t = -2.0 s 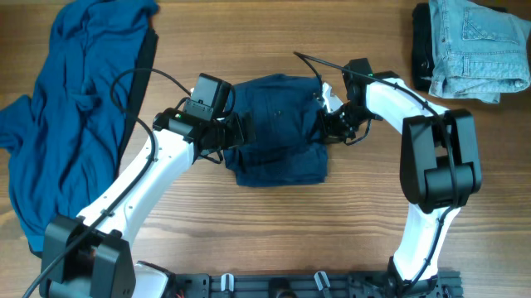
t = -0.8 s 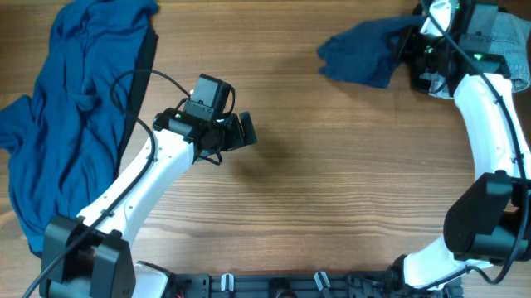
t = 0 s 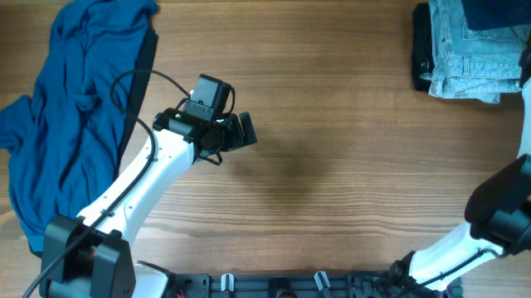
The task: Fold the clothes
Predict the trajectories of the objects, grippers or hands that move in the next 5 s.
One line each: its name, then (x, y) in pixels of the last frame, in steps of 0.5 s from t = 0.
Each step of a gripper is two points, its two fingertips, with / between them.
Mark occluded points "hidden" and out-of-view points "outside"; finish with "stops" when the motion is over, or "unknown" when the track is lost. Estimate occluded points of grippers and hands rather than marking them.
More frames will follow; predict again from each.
navy blue shorts: (500, 0) (448, 15) (350, 21) (353, 49) (363, 90) (347, 114) (346, 118) (347, 117) (344, 111) (420, 47) (460, 28)
robot's right gripper: outside outside outside outside (353, 92)/(354, 93) (352, 145)/(353, 145) (360, 125)/(392, 147) (361, 126)/(386, 155) (370, 105)/(370, 106) outside outside

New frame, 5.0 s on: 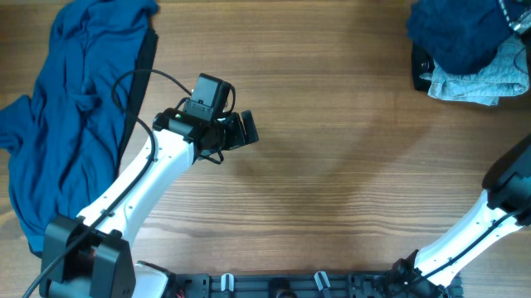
navy blue shorts: (460, 28) (475, 34) (479, 36) (479, 36) (478, 38) (477, 42) stops
robot's right gripper: outside (515, 13)/(519, 32) outside outside (464, 27)/(464, 27) outside (493, 7)/(493, 7) (497, 27)/(497, 28) outside (410, 19)/(410, 19) (471, 27)/(471, 27)

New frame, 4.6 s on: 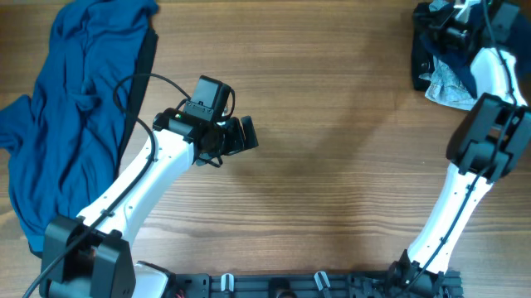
robot's left gripper: (218, 150)/(254, 138) (218, 148)/(255, 136) (218, 147)/(255, 135) (208, 131)/(247, 122) stops
robot's right gripper: (417, 14)/(417, 14) (449, 48)/(449, 48) (476, 3)/(481, 14) (474, 63)/(499, 86) (446, 117)/(473, 147) (451, 122)/(482, 156) (414, 145)/(460, 149) (363, 164)/(408, 147) stops

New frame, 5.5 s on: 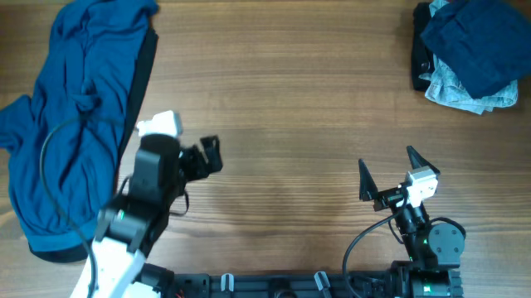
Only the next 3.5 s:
robot's left gripper: (177, 147)/(217, 138) (143, 167)/(178, 156) (136, 160)/(174, 153) (140, 160)/(181, 157) stops

